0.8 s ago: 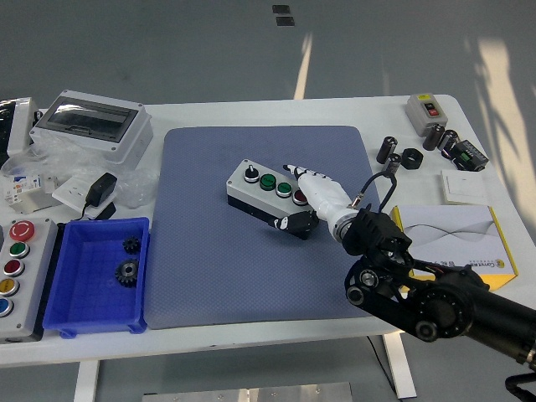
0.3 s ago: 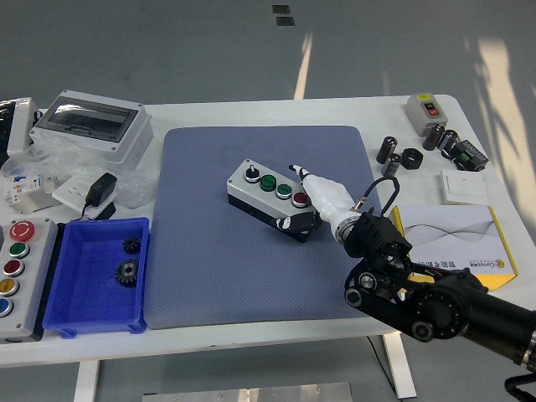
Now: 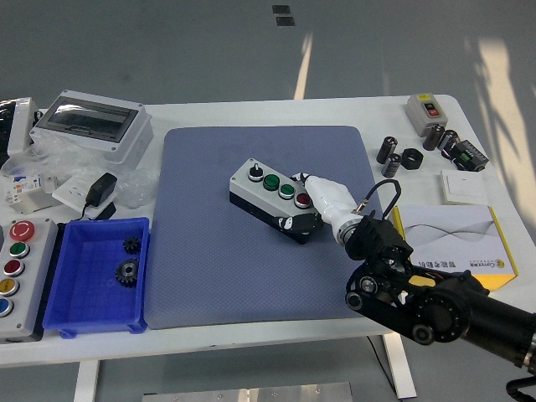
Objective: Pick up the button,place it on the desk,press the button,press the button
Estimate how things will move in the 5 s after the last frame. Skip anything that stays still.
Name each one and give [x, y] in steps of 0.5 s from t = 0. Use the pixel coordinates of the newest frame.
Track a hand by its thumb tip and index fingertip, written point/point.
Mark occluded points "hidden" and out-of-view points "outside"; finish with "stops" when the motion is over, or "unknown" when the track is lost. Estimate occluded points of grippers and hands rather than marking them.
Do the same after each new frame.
grey push-button control box: [276, 201] [267, 197] [274, 226] [282, 248] [284, 250] [287, 250] [288, 250] [288, 241] [289, 239] [291, 238] [294, 236]
white five-fingered robot hand: [274, 220]/[292, 178] [270, 218]/[282, 172] [282, 248]/[282, 198] [292, 270]/[283, 220] [296, 271]/[285, 222] [301, 269]/[287, 221] [305, 265]/[285, 212] [306, 253]/[290, 209] [308, 250]/[292, 208] [311, 249]/[294, 207] [314, 246]/[296, 203]

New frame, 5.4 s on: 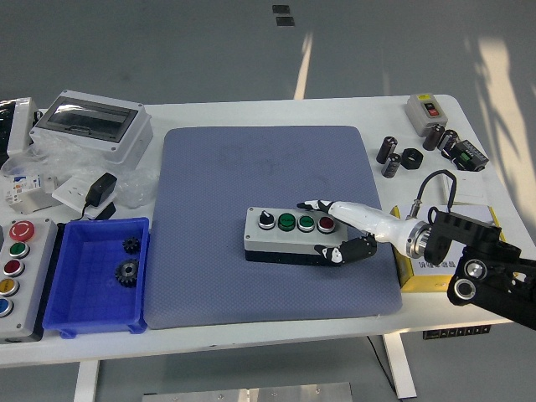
white five-fingered robot hand: [316, 247]/[297, 205] [326, 238]/[308, 192] [341, 237]/[324, 185] [361, 258]/[341, 211] [354, 238]/[334, 220] [350, 238]/[331, 222] [338, 235]/[320, 218] [350, 197]/[331, 181] [394, 136]/[385, 112] [394, 123]/[405, 95] [359, 136]/[377, 108]

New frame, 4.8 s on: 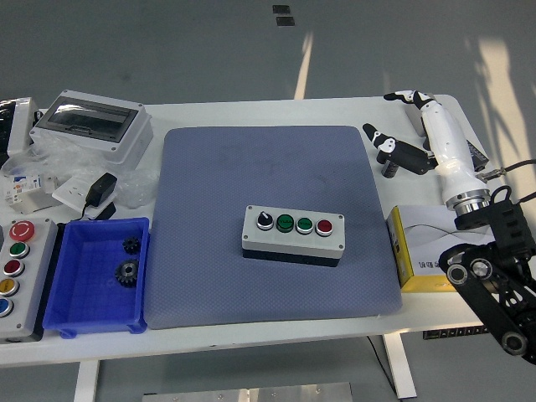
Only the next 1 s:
white five-fingered robot hand: [364, 126]/[384, 97] [351, 152]/[365, 124] [348, 170]/[378, 107]

